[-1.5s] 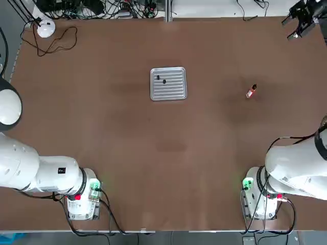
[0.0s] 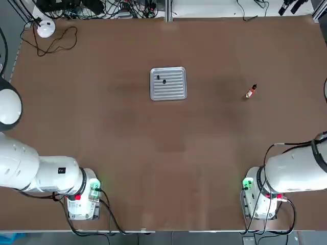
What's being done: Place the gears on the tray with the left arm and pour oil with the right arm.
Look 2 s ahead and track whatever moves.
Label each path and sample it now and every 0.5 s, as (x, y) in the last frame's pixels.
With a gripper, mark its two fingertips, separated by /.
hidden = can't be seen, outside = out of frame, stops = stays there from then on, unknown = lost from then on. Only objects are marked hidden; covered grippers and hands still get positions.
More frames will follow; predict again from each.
right black gripper: (281, 14)/(293, 13) (279, 8)/(296, 7) (277, 3)/(298, 1) outside outside

